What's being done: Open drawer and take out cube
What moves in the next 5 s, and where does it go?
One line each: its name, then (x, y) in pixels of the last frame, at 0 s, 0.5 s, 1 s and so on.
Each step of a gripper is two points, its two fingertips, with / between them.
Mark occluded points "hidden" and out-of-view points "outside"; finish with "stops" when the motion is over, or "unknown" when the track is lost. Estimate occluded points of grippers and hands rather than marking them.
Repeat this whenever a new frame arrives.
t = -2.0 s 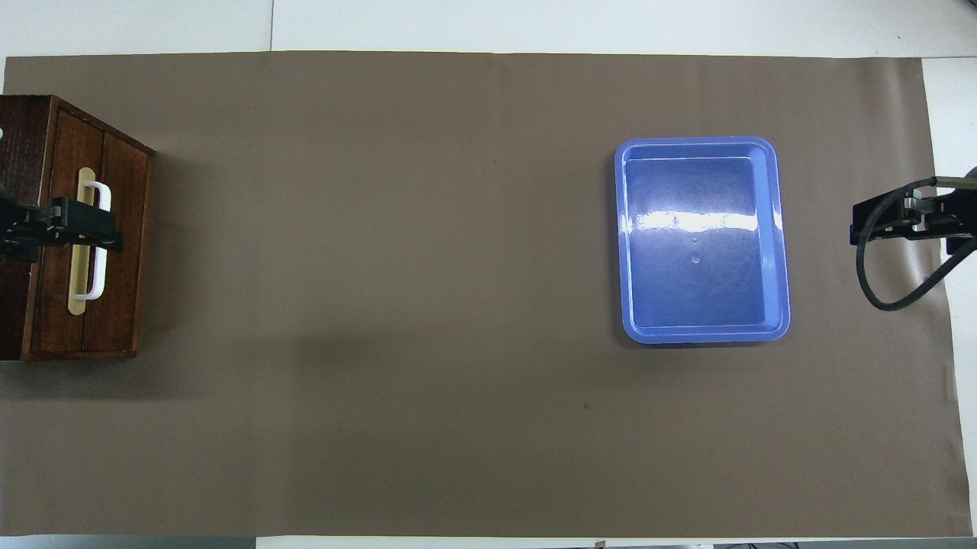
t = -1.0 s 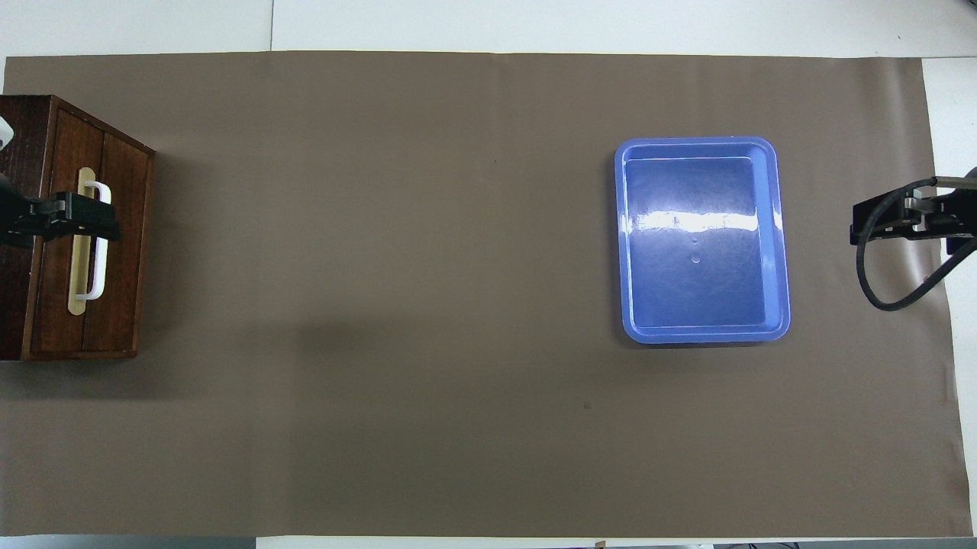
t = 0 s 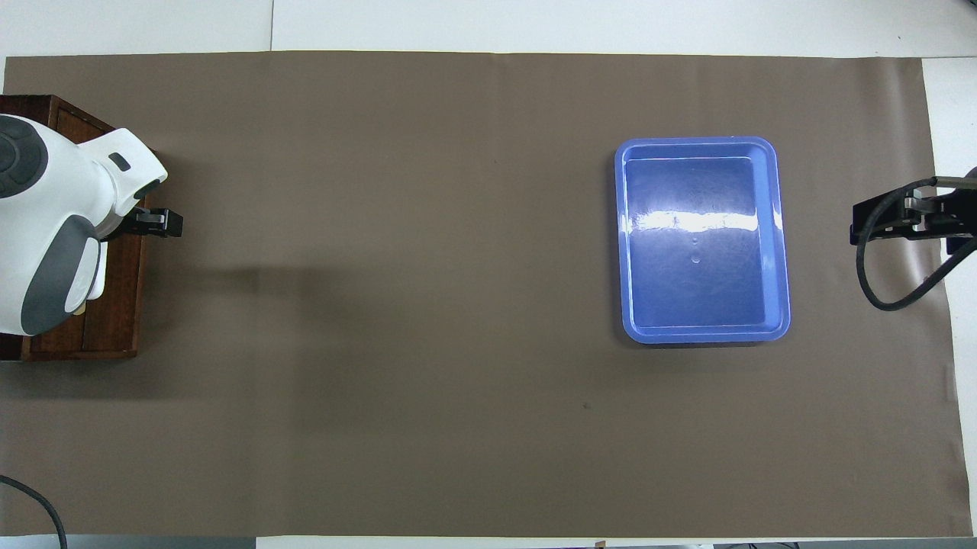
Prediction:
wooden drawer with white handle: (73, 236) (73, 236) (73, 236) (90, 233) (108, 231) (116, 230) (122, 229) stops
robot's left gripper: (159, 227)/(85, 221) (155, 227)/(84, 220) (177, 224)/(110, 218) (235, 221)/(170, 215) (263, 219)/(199, 217) (273, 219)/(209, 218) (289, 220)/(225, 221) (284, 207)/(217, 216) (135, 169)/(73, 216) (53, 178)/(43, 248) (91, 204)/(103, 267)
robot's right gripper: (948, 243)/(858, 235) (948, 243)/(858, 235) (946, 242)/(856, 234) (908, 225)/(826, 214) (837, 181)/(767, 158) (767, 207)/(715, 154) (705, 226)/(670, 163) (661, 239)/(631, 173) (630, 246)/(601, 181) stops

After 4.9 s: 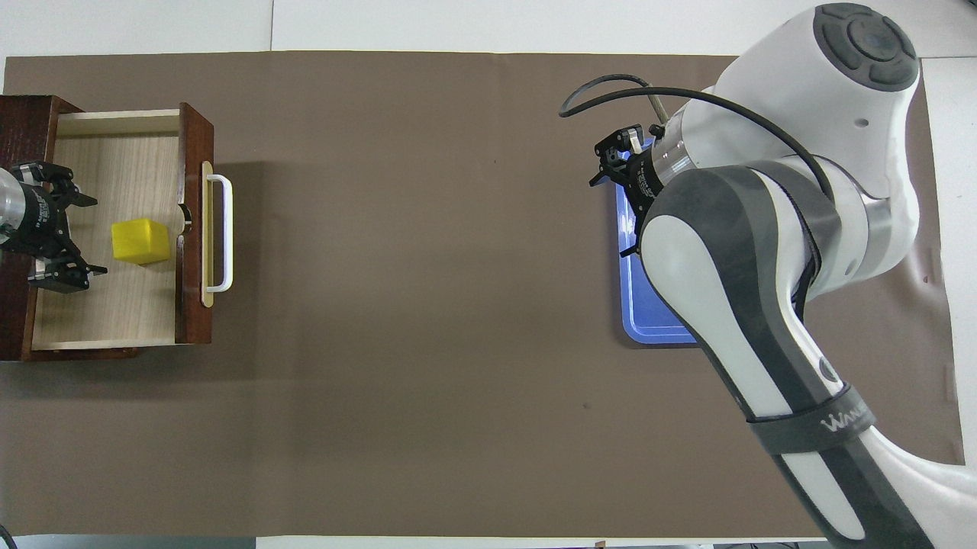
yellow cube: (140, 241) (140, 241) (138, 239) (126, 228) (157, 222) (273, 230) (365, 245) (385, 243) (396, 240) stops
robot's left gripper: (84, 203)/(94, 267) (109, 210)/(123, 270) (125, 219)/(137, 267) (119, 219)/(127, 254) (125, 206)/(130, 246) (258, 216)/(267, 256) (351, 232)/(359, 271) (370, 230)/(379, 267) (379, 225)/(388, 263) stops
robot's right gripper: (626, 248)/(597, 183) (627, 249)/(599, 185) (627, 249)/(599, 185) (627, 249)/(599, 185) (620, 250)/(598, 184) (556, 248)/(549, 179) (507, 260)/(506, 195) (497, 268)/(491, 204) (497, 273)/(486, 209) (468, 272)/(454, 209) (456, 278)/(440, 215)

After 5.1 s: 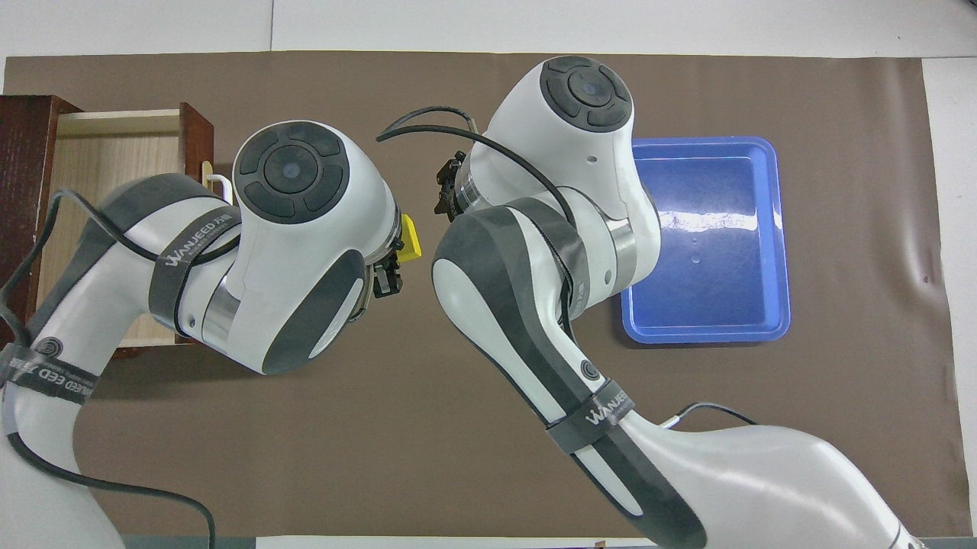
robot's right gripper: (453, 283)/(436, 221) (442, 285)/(427, 221) (435, 279)/(420, 214) (439, 259)/(426, 195) (442, 243)/(431, 178) (440, 249)/(419, 185) (429, 249)/(408, 185) (413, 258)/(393, 195) (401, 259)/(386, 203) (397, 254)/(388, 216) (397, 254)/(388, 216)

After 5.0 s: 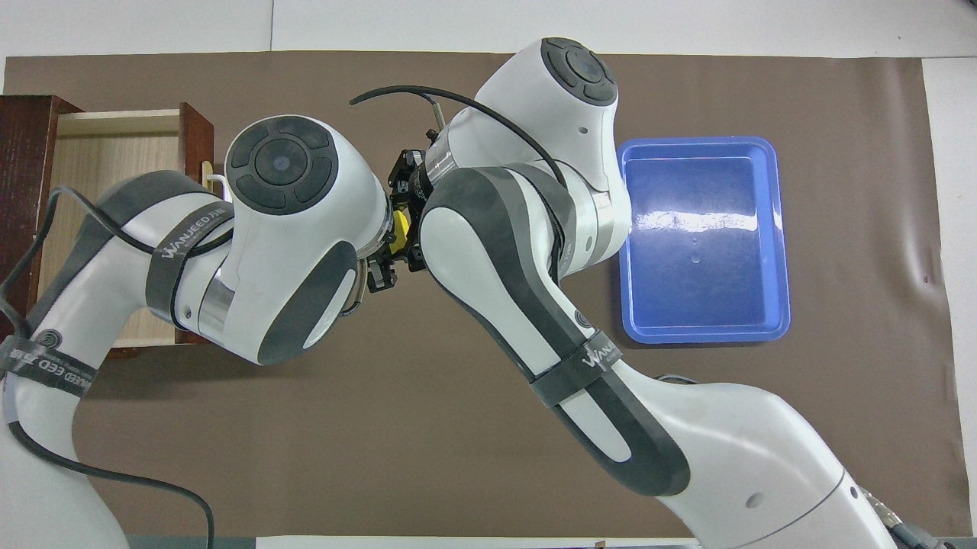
wooden drawer with white handle: (127, 229) (127, 229) (127, 229) (127, 229) (125, 227) (106, 227) (86, 230) (73, 235) stops
yellow cube: (395, 232) (397, 228) (415, 212) (517, 165) (663, 138) (705, 213) (699, 233) (695, 242) stops
robot's left gripper: (373, 222)/(384, 259) (364, 209)/(383, 269) (297, 191)/(317, 253) (235, 197)/(248, 257) (190, 184)/(199, 246) (152, 183)/(157, 246) (92, 189)/(95, 252) (61, 194)/(63, 257) (61, 198)/(51, 262) (86, 230)/(25, 284) (132, 269)/(52, 290)
robot's right gripper: (397, 254)/(388, 216) (398, 249)/(390, 212) (419, 229)/(413, 191) (564, 165)/(557, 126) (693, 165)/(690, 129) (710, 232)/(707, 199) (700, 255)/(697, 222) (697, 258)/(695, 226) (699, 264)/(697, 232) (697, 265)/(696, 234) (701, 267)/(700, 224)

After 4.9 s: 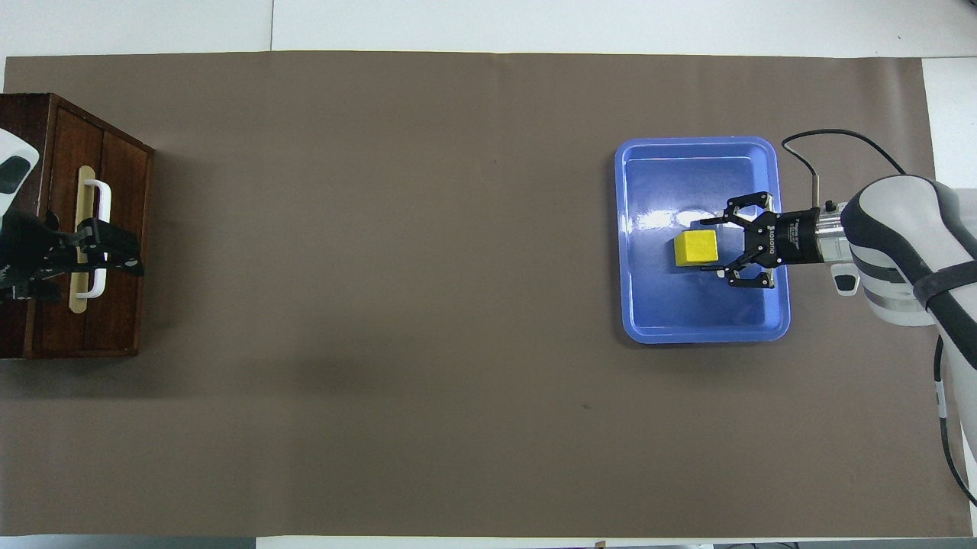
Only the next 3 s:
robot's left gripper: (132, 265)/(54, 291) (121, 268)/(38, 279) (135, 281)/(52, 290) (124, 280)/(42, 291) (128, 261)/(46, 271) (127, 253)/(45, 262) (125, 253)/(43, 263)
robot's right gripper: (699, 267)/(699, 225) (740, 256)/(733, 205) (836, 265)/(795, 203) (891, 283)/(812, 246) (925, 272)/(838, 264) (942, 265)/(857, 266) (947, 265)/(862, 266)

